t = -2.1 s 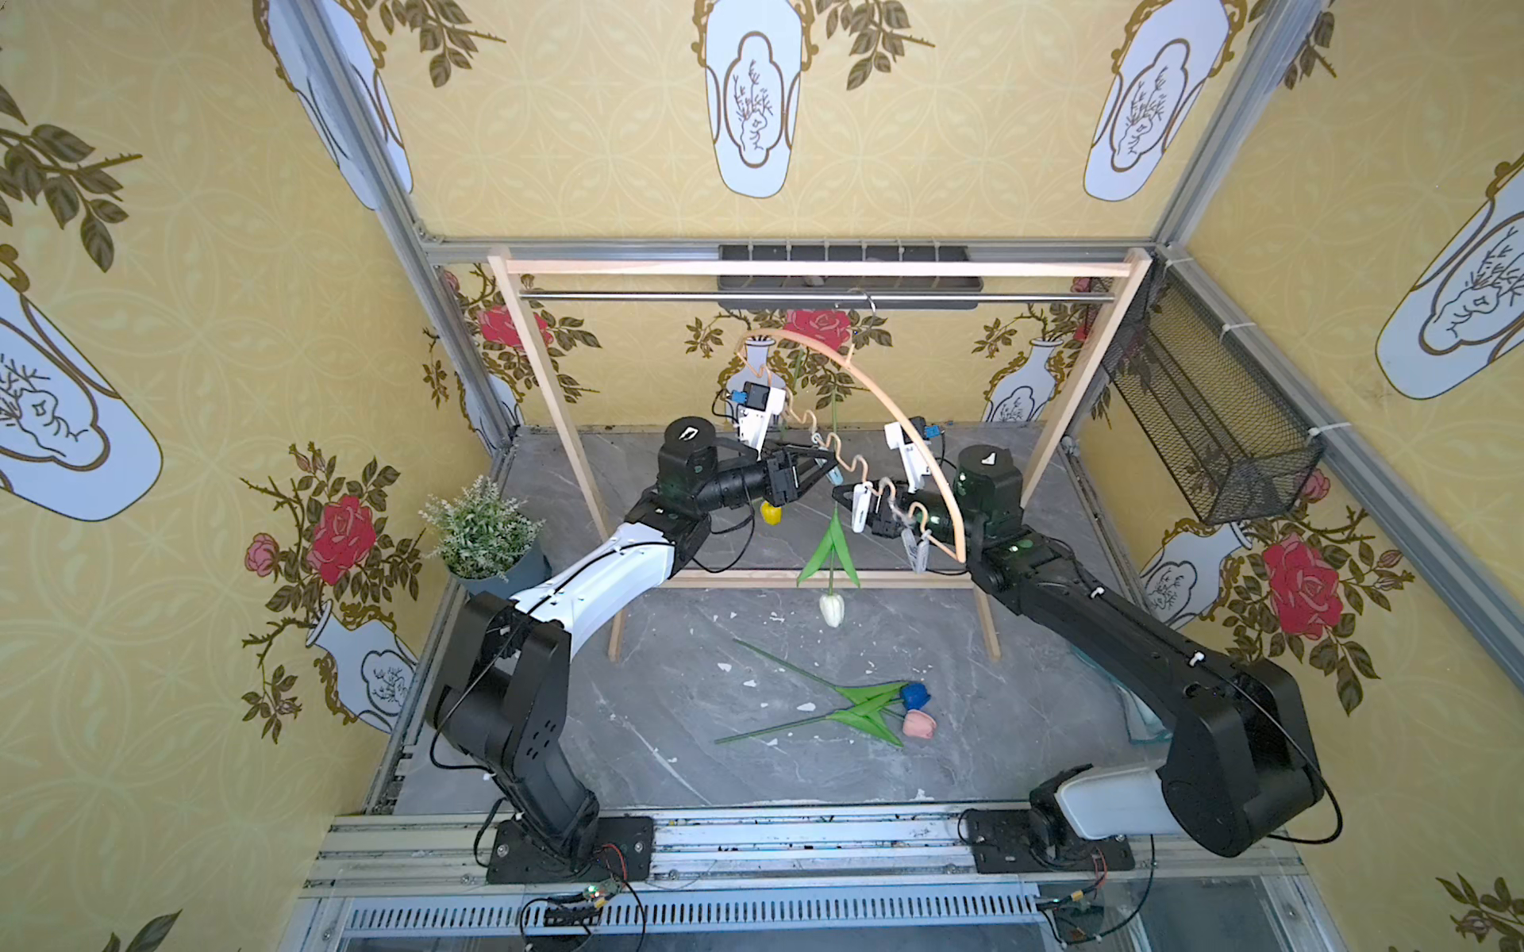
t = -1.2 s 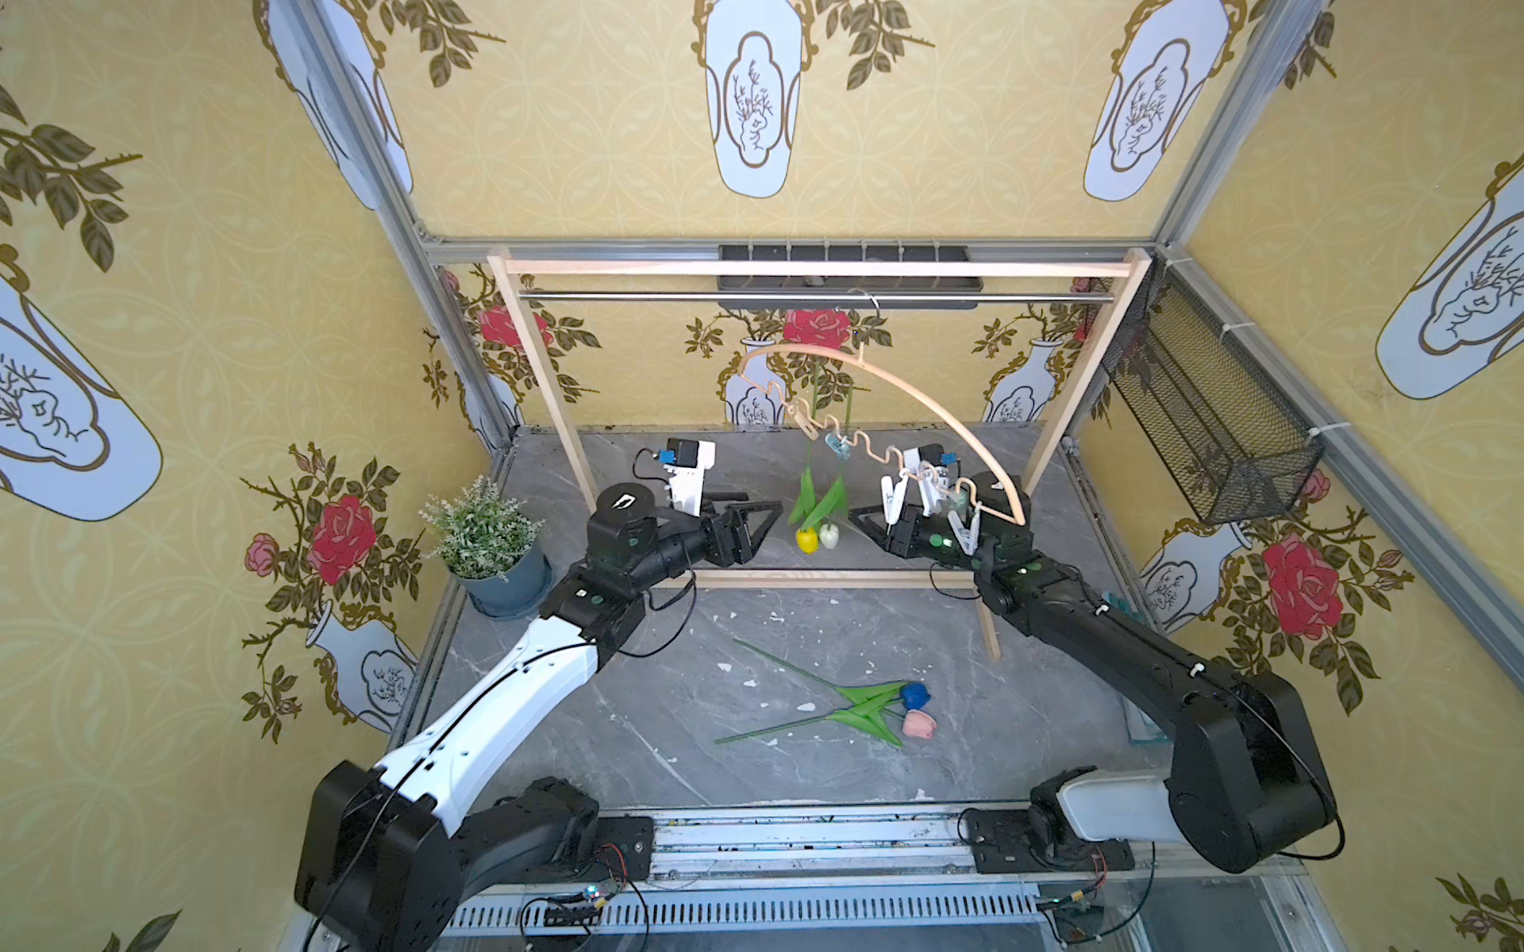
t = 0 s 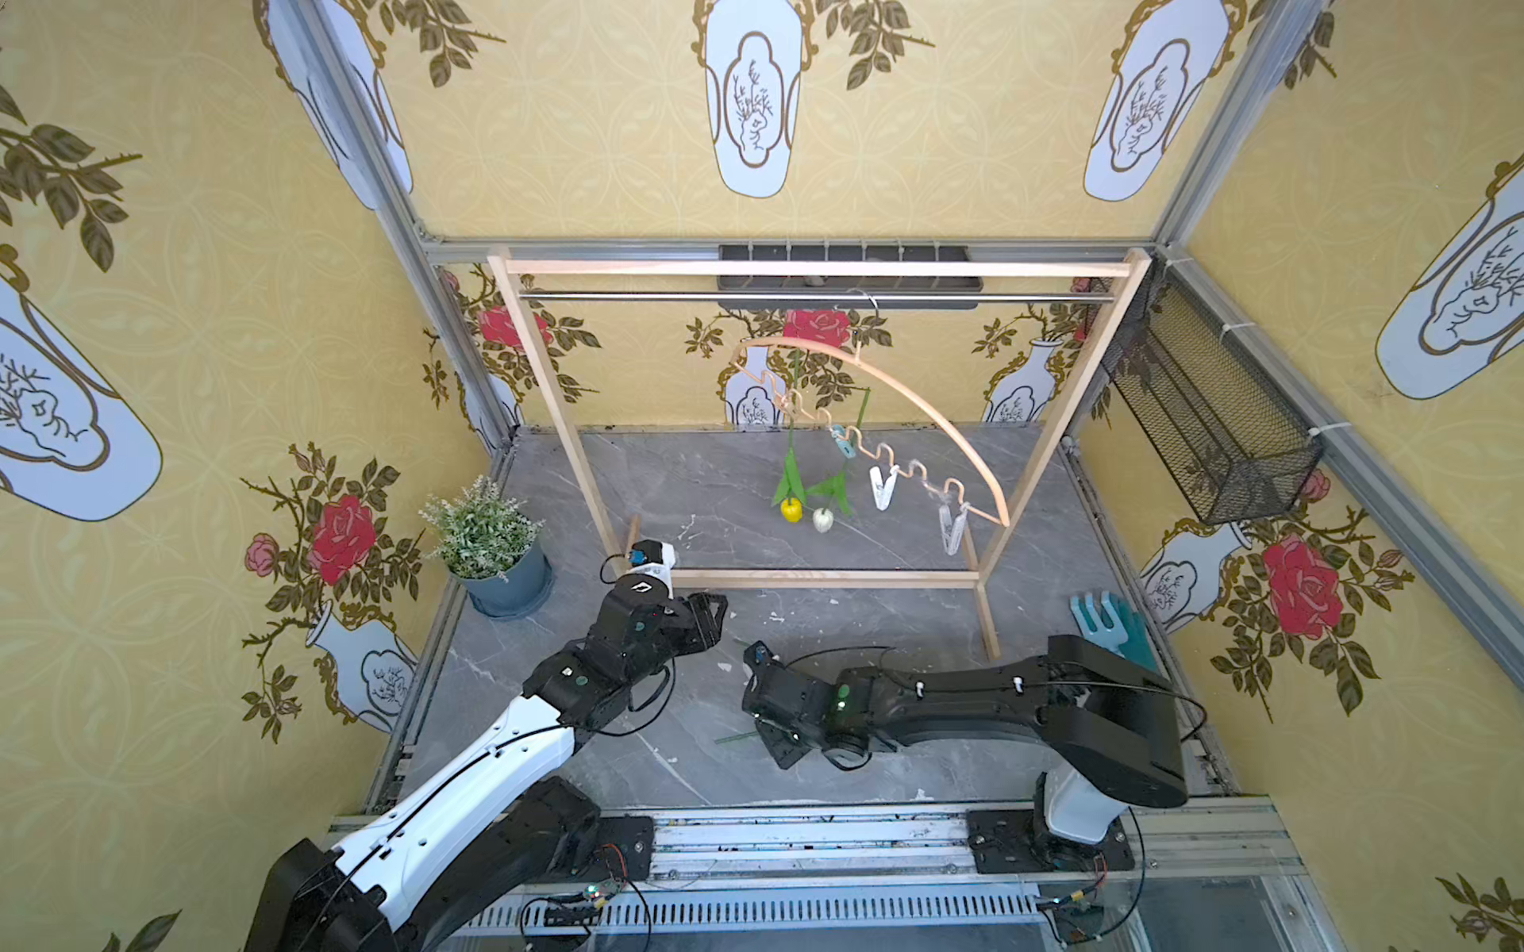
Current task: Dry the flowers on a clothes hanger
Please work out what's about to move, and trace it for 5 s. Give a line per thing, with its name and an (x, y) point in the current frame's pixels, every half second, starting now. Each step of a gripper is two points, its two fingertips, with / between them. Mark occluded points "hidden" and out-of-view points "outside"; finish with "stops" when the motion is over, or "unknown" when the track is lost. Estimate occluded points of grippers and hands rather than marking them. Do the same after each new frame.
yellow tulip: (791, 481) (760, 494) (780, 492) stops
white tulip: (831, 488) (805, 521) (825, 513) stops
blue tulip: (860, 688) (860, 688) (859, 699) (848, 718) (836, 710) (825, 696) (807, 701) (805, 689) (815, 701) stops
robot's left gripper: (696, 607)/(725, 600) (679, 618)/(709, 608) (681, 618)/(709, 608) (682, 617)/(708, 608) (694, 612)/(719, 603) (755, 613)/(775, 611) (769, 605)/(775, 605) (781, 593)/(783, 593) (808, 603)/(809, 603) (809, 602)/(810, 602) (793, 586)/(810, 592)
robot's right gripper: (766, 732)/(788, 714) (785, 728)/(808, 708) (801, 727)/(817, 712) (797, 703)/(799, 702) (790, 655)/(791, 654) (786, 631)/(787, 631) (776, 637)/(777, 636) (792, 649)/(812, 638) (804, 653)/(814, 648) (803, 647)/(804, 646) (797, 653)/(798, 652)

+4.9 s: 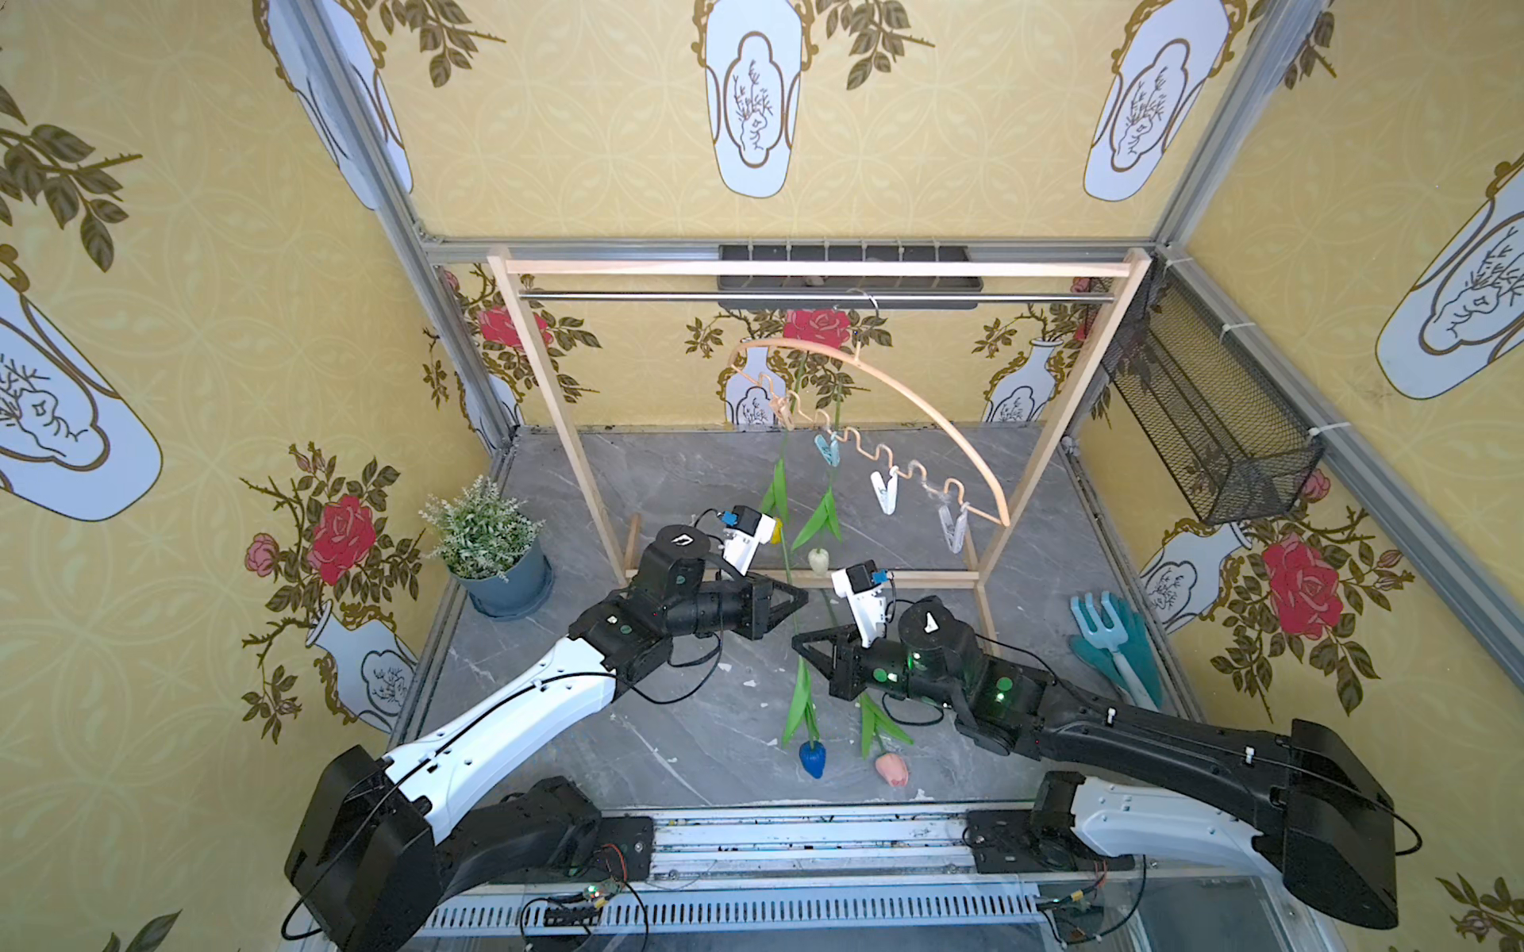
blue tulip: (800, 697) (845, 721) (886, 704) (914, 668) (921, 633) (912, 626) (909, 628) (907, 625) stops
robot's left gripper: (803, 594)/(806, 595) (763, 551)/(792, 559) (748, 539)/(778, 545) (756, 539)/(789, 549) (784, 533)/(814, 546) (822, 511)/(849, 524) (829, 507)/(856, 522) (826, 511)/(854, 525) (844, 501)/(870, 517) (857, 494)/(884, 510) (864, 486)/(887, 500)
robot's right gripper: (794, 644)/(795, 644) (835, 666)/(837, 665) (895, 645)/(896, 645) (940, 610)/(941, 610) (935, 576)/(936, 576) (916, 567)/(917, 567) (914, 568)/(914, 568) (912, 565)/(913, 565) (908, 559)/(909, 559) stops

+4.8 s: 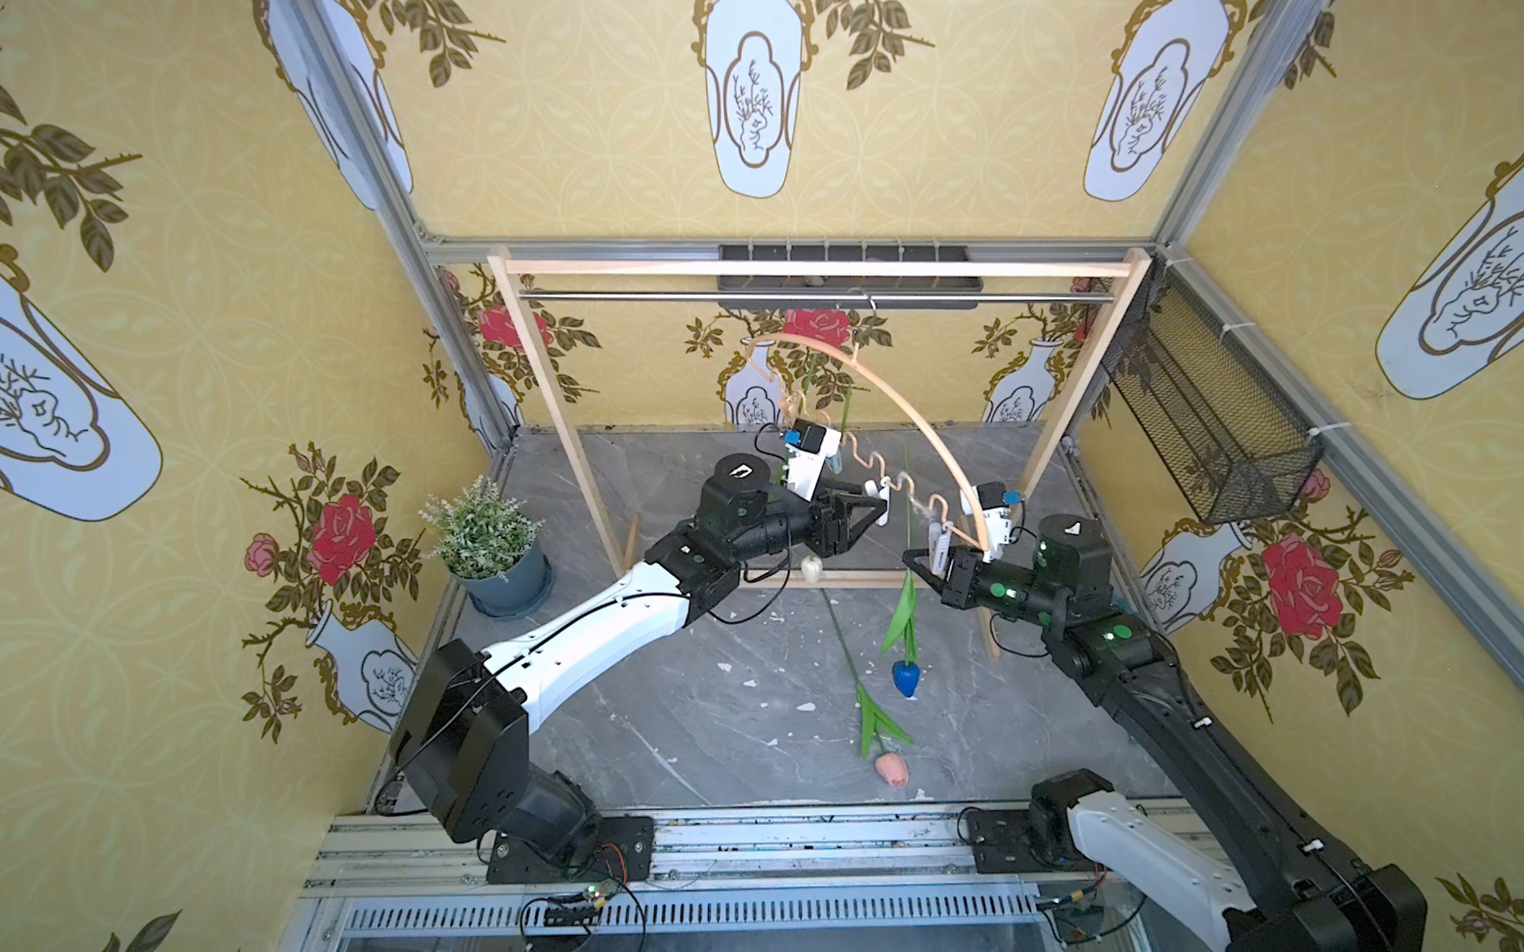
robot's right gripper: (905, 555)/(906, 555) (901, 553)/(902, 553) (898, 550)/(899, 550) (896, 551)/(897, 551) (896, 551)/(896, 551) (895, 550)/(896, 549) (896, 551)/(896, 551) (897, 542)/(897, 542) (886, 531)/(887, 531) stops

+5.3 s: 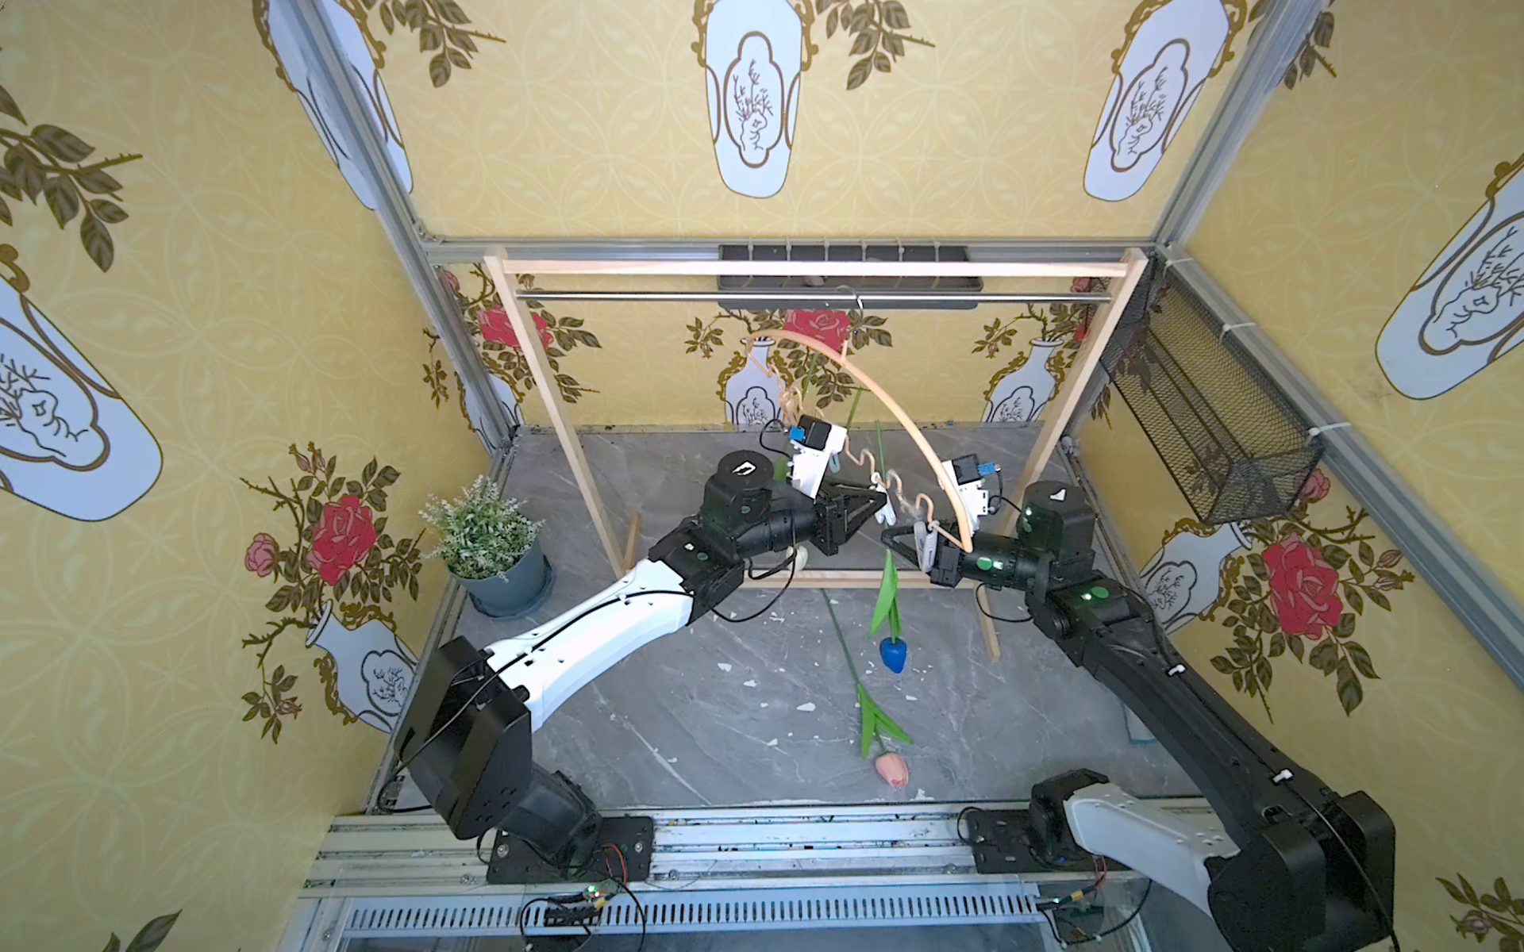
peach clothes hanger with clips: (872, 445) (876, 445) (873, 445) (861, 443) (852, 444) (853, 447) (849, 446) (848, 453) (841, 451) (840, 461) (833, 444)
yellow tulip: (781, 483) (779, 488) (775, 486) (772, 475) (776, 475) (783, 485) (792, 459) (801, 483) (808, 476) (816, 481) (813, 462)
blue tulip: (888, 595) (886, 597) (878, 591) (852, 561) (845, 551) (840, 555) (829, 546) (827, 562) (816, 568) (818, 582) (811, 569)
pink tulip: (874, 716) (874, 716) (874, 716) (874, 716) (874, 716) (874, 716) (874, 716) (868, 721) (849, 718) (830, 708) (820, 697)
robot's left gripper: (876, 492)/(884, 497) (874, 491)/(888, 500) (858, 488)/(885, 503) (815, 514)/(847, 532) (727, 542)/(765, 550) (708, 560)/(743, 562) (711, 562)/(743, 562) (713, 566)/(744, 566) (731, 588)/(760, 587) (762, 605)/(785, 603) (772, 610)/(786, 609)
robot's right gripper: (883, 535)/(883, 535) (881, 540)/(881, 540) (882, 542)/(882, 542) (909, 567)/(925, 567) (861, 669)/(883, 666) (847, 670)/(868, 669) (854, 668)/(857, 668) (843, 673)/(845, 673) (813, 678)/(814, 678) (797, 653)/(797, 653) (787, 643)/(788, 642)

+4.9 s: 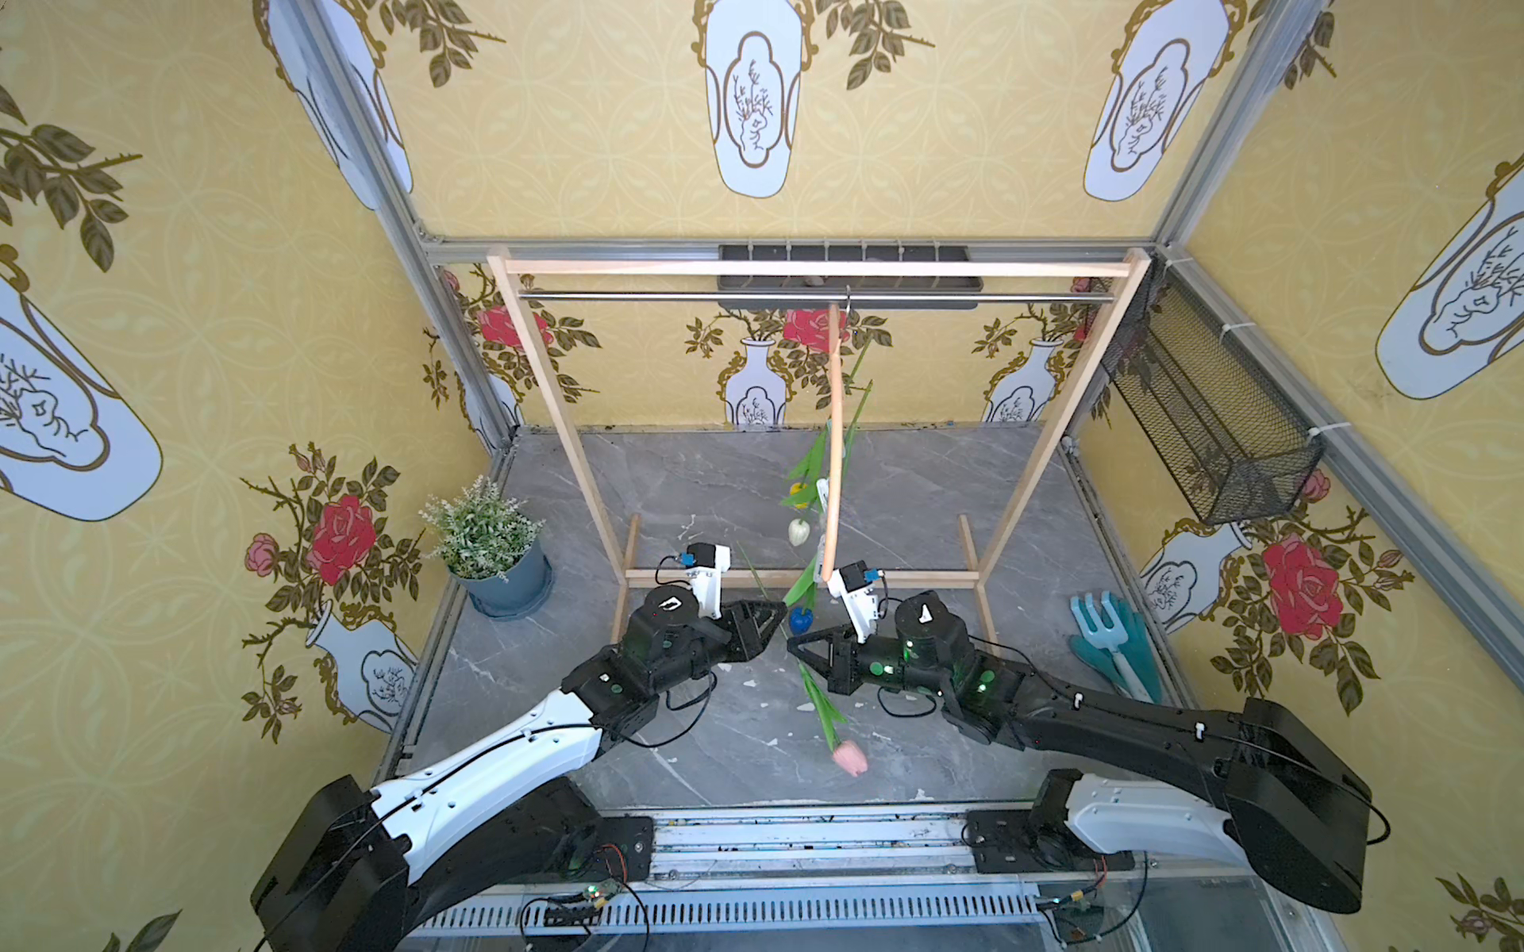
blue tulip: (810, 574) (810, 563) (809, 560) (823, 546) (812, 558) (828, 553) (824, 559) (831, 555) (818, 563) (831, 550) (817, 564)
pink tulip: (822, 700) (817, 691) (819, 693) (828, 703) (834, 706) (835, 704) (833, 702) (833, 702) (831, 702) (833, 702) (857, 707)
robot's left gripper: (770, 610)/(785, 608) (777, 614)/(783, 613) (785, 605)/(787, 605) (817, 616)/(817, 617) (820, 612)/(820, 613) (821, 611)/(821, 612) (820, 609)/(820, 610) (820, 609)/(821, 610) (820, 609)/(821, 610) (813, 590)/(822, 598) (778, 557)/(794, 566)
robot's right gripper: (789, 645)/(789, 644) (786, 641)/(786, 640) (799, 638)/(809, 632) (822, 641)/(825, 637) (819, 646)/(822, 641) (816, 644)/(817, 641) (814, 646)/(815, 644) (816, 648)/(817, 646) (817, 648)/(817, 648) (818, 647)/(818, 647) (847, 654)/(848, 654)

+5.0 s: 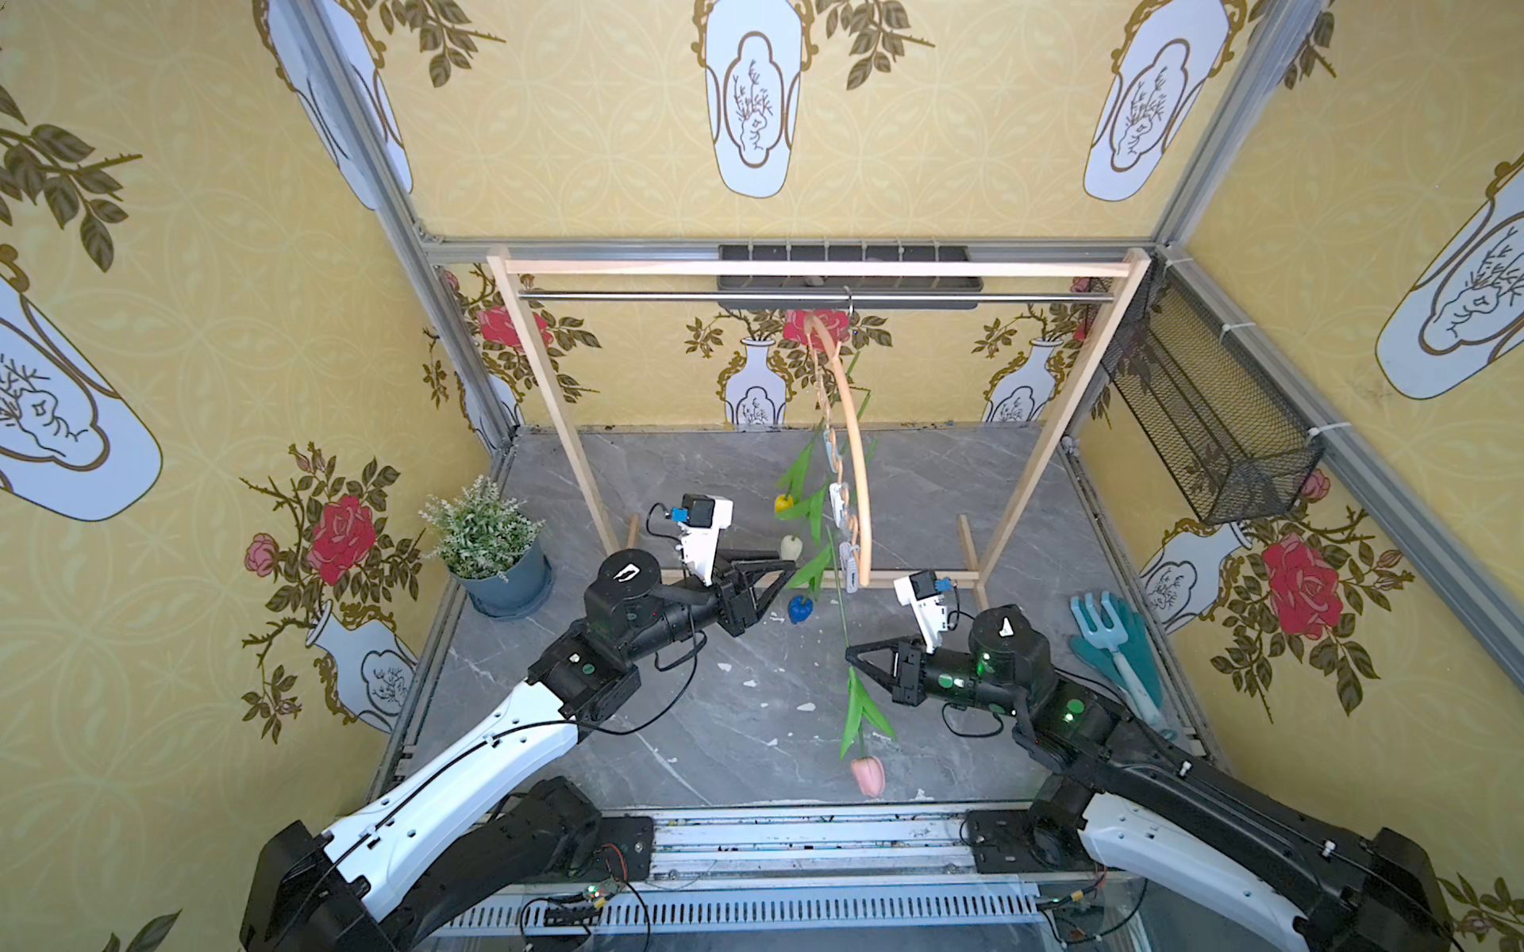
yellow tulip: (795, 474) (777, 476) (760, 478) (798, 476) (797, 471) stops
blue tulip: (817, 564) (817, 562) (819, 559) (855, 552) (825, 554) stops
pink tulip: (857, 707) (886, 698) (910, 684) (912, 666) stops
robot's left gripper: (778, 557)/(794, 566) (791, 559)/(808, 574) (815, 568)/(831, 589) (833, 562)/(852, 588) (847, 549)/(865, 575) (846, 550)/(866, 578) (841, 551)/(862, 587) (840, 559)/(853, 594) (854, 544)/(866, 579) (859, 535)/(872, 570) (869, 535)/(879, 569)
robot's right gripper: (847, 654)/(848, 654) (898, 645)/(899, 644) (904, 629)/(905, 629) (905, 611)/(905, 611) stops

